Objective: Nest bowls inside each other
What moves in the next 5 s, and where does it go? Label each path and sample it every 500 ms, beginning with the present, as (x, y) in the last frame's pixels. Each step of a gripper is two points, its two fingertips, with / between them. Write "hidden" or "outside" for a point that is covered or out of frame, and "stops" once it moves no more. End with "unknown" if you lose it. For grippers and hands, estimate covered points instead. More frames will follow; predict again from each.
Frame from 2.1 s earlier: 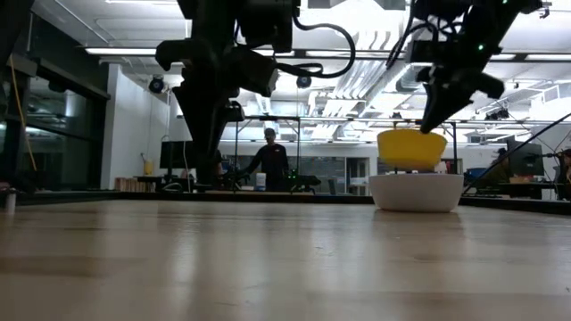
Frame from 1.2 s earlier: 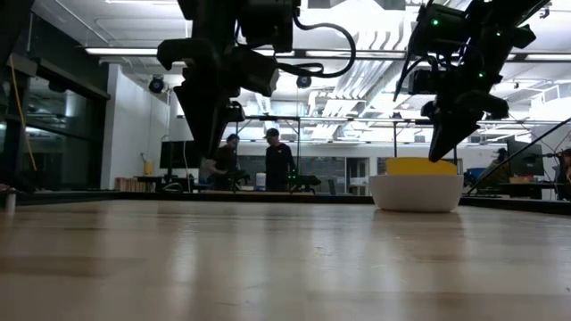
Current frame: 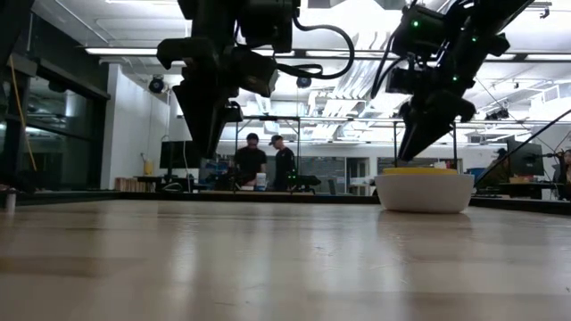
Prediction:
robot's left gripper: (205, 157)/(200, 153) (185, 157)/(179, 153) (170, 125)/(165, 121) (126, 65)/(124, 57) (1, 30)/outside outside outside outside outside outside outside
robot's right gripper: (405, 159)/(401, 158) (407, 125)/(401, 127) (422, 77)/(411, 86) (439, 51)/(425, 63) (453, 41)/(436, 54) (455, 37)/(437, 51) (455, 36)/(437, 50) (453, 33)/(435, 47) stops

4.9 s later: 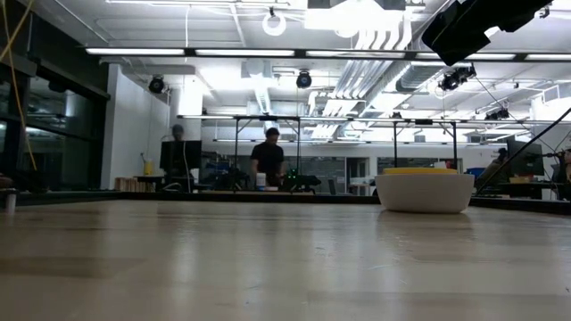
translucent pink bowl: hidden hidden hidden hidden (118, 128) (229, 113) (276, 112) (281, 111) (277, 100) (278, 85) (280, 84)
robot's left gripper: outside outside outside outside (140, 138)/(140, 138) (222, 115)/(222, 115) (251, 126)/(251, 126) (253, 118)/(253, 118) (248, 113)/(248, 113) (252, 105)/(252, 105) (252, 104)/(252, 104)
robot's right gripper: (453, 31)/(435, 46) (452, 31)/(435, 46) (452, 31)/(435, 46) (446, 30)/(426, 44) (432, 15)/(409, 31) (385, 17)/(365, 28) (355, 44)/(339, 49) (349, 62)/(334, 64) (353, 58)/(336, 58) (346, 43)/(329, 45) (345, 52)/(327, 54)

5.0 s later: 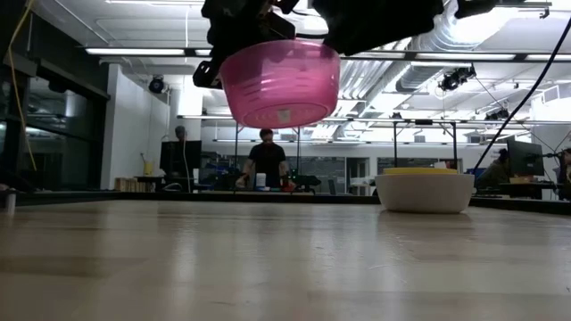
translucent pink bowl: (280, 84) (285, 83) (283, 83) (281, 83) (283, 83) (295, 78) (310, 93) (322, 98) (342, 120) (370, 129) (403, 121)
robot's left gripper: (252, 104)/(252, 104) (254, 102)/(254, 102) (252, 102)/(252, 102) (252, 102)/(252, 102) (253, 102)/(253, 102) (275, 98)/(279, 91) (275, 104)/(281, 91) (277, 106)/(282, 95) (273, 107)/(278, 96) (232, 119)/(234, 112) (216, 108)/(217, 104)
robot's right gripper: (345, 52)/(327, 54) (341, 73)/(323, 73) (343, 67)/(325, 67) (344, 68)/(327, 68) (336, 67)/(335, 67) (342, 66)/(342, 66) (353, 73)/(352, 73) (366, 74)/(366, 74) (384, 117)/(384, 117) (386, 110)/(386, 110) (419, 110)/(419, 110)

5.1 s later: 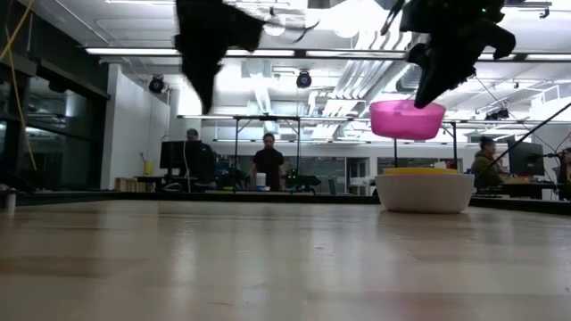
translucent pink bowl: (408, 119) (412, 131) (416, 147) (422, 165) (424, 177) (423, 182) stops
robot's left gripper: (212, 110)/(213, 106) (173, 145)/(173, 143) (163, 154)/(163, 152) (165, 154)/(166, 150) (166, 153)/(166, 150) (168, 152)/(168, 148) (168, 153)/(168, 148) (167, 153)/(168, 148) (200, 117)/(199, 108) (185, 86)/(180, 72) (181, 94)/(175, 81)
robot's right gripper: (419, 107)/(419, 107) (420, 118)/(420, 118) (424, 146)/(424, 146) (426, 150)/(426, 150) (430, 161)/(429, 161) (431, 161)/(428, 161) (407, 125)/(404, 128) (386, 88)/(385, 95) (393, 8)/(389, 17) outside (440, 14)/(434, 23)

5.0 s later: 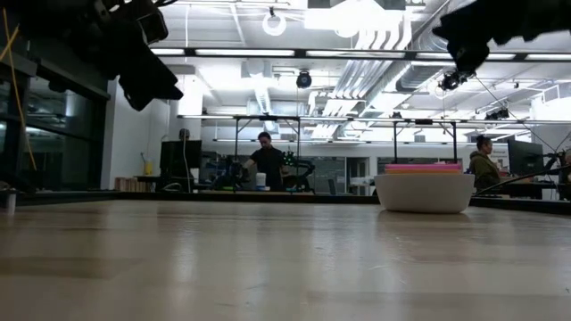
robot's left gripper: (181, 94)/(176, 81) (180, 112)/(174, 100) (167, 137)/(161, 126) (157, 151)/(149, 141) (152, 157)/(144, 147) (133, 157)/(123, 148) (136, 136)/(125, 127) stops
robot's right gripper: (440, 19)/(433, 27) (437, 53)/(432, 60) (437, 59)/(432, 66) (437, 59)/(432, 67) (438, 60)/(433, 68) (438, 60)/(433, 68) (438, 60)/(433, 68) (443, 39)/(437, 48) (460, 39)/(453, 48) (441, 72)/(437, 79) (436, 91)/(435, 97)

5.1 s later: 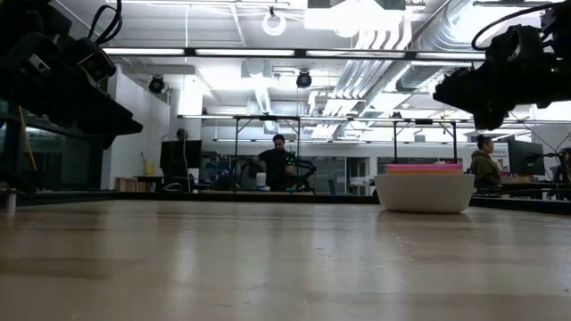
robot's right gripper: (437, 93)/(435, 98) (435, 109)/(434, 115) stops

